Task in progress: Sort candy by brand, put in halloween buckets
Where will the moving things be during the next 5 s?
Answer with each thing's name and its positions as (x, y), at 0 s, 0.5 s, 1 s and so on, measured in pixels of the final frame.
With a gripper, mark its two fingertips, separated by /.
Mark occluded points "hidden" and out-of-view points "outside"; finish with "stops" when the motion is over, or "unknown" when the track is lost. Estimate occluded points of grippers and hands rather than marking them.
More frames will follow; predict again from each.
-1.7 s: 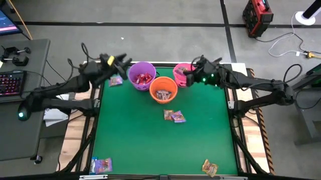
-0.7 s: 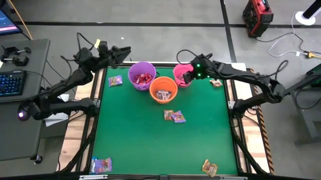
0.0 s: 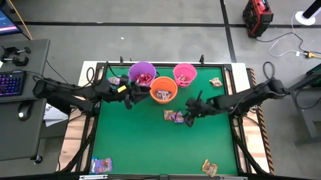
purple candy packet: (178, 117) (177, 117) (183, 103) (183, 80) hidden (183, 78) (183, 78) (183, 78) (183, 78) (183, 78) hidden
gold candy packet: (210, 168) (210, 168) (210, 168) (210, 168) (210, 168) (210, 168) (210, 168) (207, 158) (194, 111) (184, 77) (183, 76)
robot's left gripper: (151, 88)/(150, 93) (150, 88)/(149, 93) (146, 87)/(144, 93) (145, 82)/(144, 88) (145, 84)/(145, 89) stops
robot's right gripper: (182, 115)/(186, 110) (179, 123)/(182, 116) (184, 113)/(184, 112) (192, 78)/(192, 77) (184, 81)/(189, 78) (191, 137)/(194, 132) (209, 174)/(214, 169) (209, 164)/(210, 164) (195, 107)/(196, 106) (188, 70)/(188, 70) (182, 70)/(189, 68)

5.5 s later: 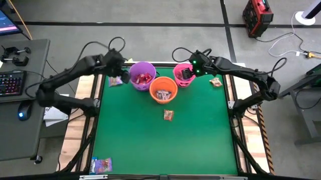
purple bucket: (142, 76) (142, 76) (142, 76) (142, 76) (144, 77) (148, 78) stops
orange bucket: (164, 90) (164, 90) (164, 90) (164, 90) (165, 91) (169, 93) stops
robot's left gripper: (123, 72)/(128, 75) (113, 74)/(118, 77) (115, 74)/(118, 78) (113, 78)/(115, 83) (114, 78)/(116, 84) (114, 81)/(115, 84) (113, 72)/(113, 72) (113, 77)/(115, 79) (115, 79)/(120, 83) (117, 84)/(121, 86) (121, 92)/(121, 92)
robot's right gripper: (185, 73)/(192, 71) (186, 75)/(192, 73) (184, 80)/(190, 76) (184, 80)/(190, 76) stops

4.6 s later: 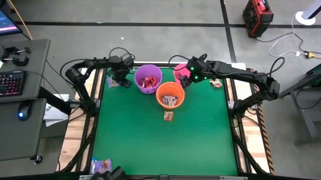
purple candy packet: (113, 82) hidden hidden hidden (164, 59) (179, 62) (183, 76) stops
robot's left gripper: (118, 86)/(121, 88) (121, 91)/(121, 91) (121, 80)/(121, 80) (132, 67)/(132, 67) (162, 58)/(162, 58) (180, 63)/(180, 64) (178, 61)/(181, 66) (150, 58)/(153, 64) (127, 55)/(130, 60) (123, 57)/(126, 63) (123, 57)/(126, 63)
robot's right gripper: (182, 81)/(189, 78) (182, 81)/(189, 78) (179, 79)/(185, 75) (175, 69)/(180, 66) (180, 61)/(184, 58) (181, 61)/(185, 58) (181, 61)/(185, 58) (187, 98)/(190, 93) (173, 123)/(177, 116) (168, 122)/(174, 118) (164, 122)/(169, 117)

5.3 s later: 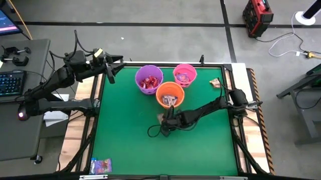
gold and red candy packet: (162, 118) (168, 104) (174, 90) (181, 76) stops
purple candy packet: (103, 166) (103, 166) (103, 166) (103, 166) (103, 166) (103, 166) (103, 166) hidden hidden hidden (156, 79)
robot's left gripper: (123, 57)/(126, 63) (123, 56)/(126, 62) (122, 56)/(126, 62) (122, 55)/(126, 61) (124, 56)/(127, 61) (127, 120)/(127, 127) (107, 154)/(106, 162) (104, 156)/(103, 164) (105, 158)/(105, 165) (112, 146)/(112, 146) (144, 90)/(144, 90)
robot's right gripper: (167, 124)/(167, 124) (176, 122)/(176, 122) (191, 88)/(191, 88) (188, 70)/(188, 70) (184, 69)/(188, 67) (187, 69)/(193, 64) (188, 70)/(194, 65) (188, 70)/(194, 65) (189, 70)/(195, 65) (189, 70)/(195, 64) (185, 64)/(191, 60)

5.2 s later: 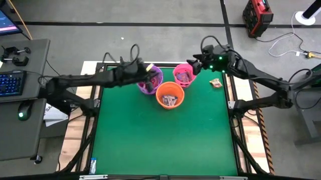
purple candy packet: (156, 79) (165, 78) (174, 77) (184, 76) stops
gold and red candy packet: (216, 83) (216, 83) (216, 83) (216, 83) (216, 83) (216, 83) (216, 83) hidden (182, 76) stops
robot's left gripper: (158, 73)/(158, 73) (181, 62)/(182, 63) (184, 60)/(187, 65) (173, 62)/(177, 69) (152, 46)/(155, 54) (129, 55)/(133, 61) (107, 48)/(109, 55) (111, 51)/(114, 58) (117, 54)/(119, 60) (130, 118)/(131, 125) (94, 153)/(96, 161)
robot's right gripper: (187, 61)/(193, 56) (188, 58)/(194, 54) (189, 56)/(195, 52) (203, 60)/(211, 58) (210, 83)/(218, 82) (212, 85)/(217, 84) (214, 81)/(214, 81) (189, 68)/(189, 68) (183, 69)/(189, 69) (182, 72)/(188, 69) (182, 74)/(188, 70)

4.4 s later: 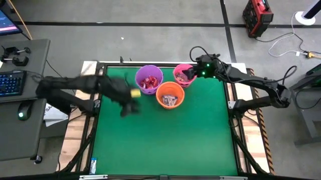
blue and white candy bar: (93, 165) (93, 165) (93, 165) (93, 165) (95, 163) (105, 141) (124, 131) (124, 131) (124, 131) (125, 128) (128, 120)
robot's left gripper: (141, 104)/(141, 110) (95, 150)/(98, 158) (90, 160)/(93, 169) (90, 162)/(92, 170) (95, 156)/(96, 164) (108, 133)/(107, 141) (124, 122)/(124, 130) (122, 118)/(127, 123) (128, 123)/(132, 128) (130, 121)/(130, 122) (132, 101)/(132, 101)
robot's right gripper: (182, 71)/(189, 68) (182, 73)/(188, 70) (182, 74)/(188, 70) (182, 75)/(188, 71) (182, 75)/(189, 71) (183, 75)/(189, 71) (183, 75)/(189, 72) (183, 77)/(190, 73) stops

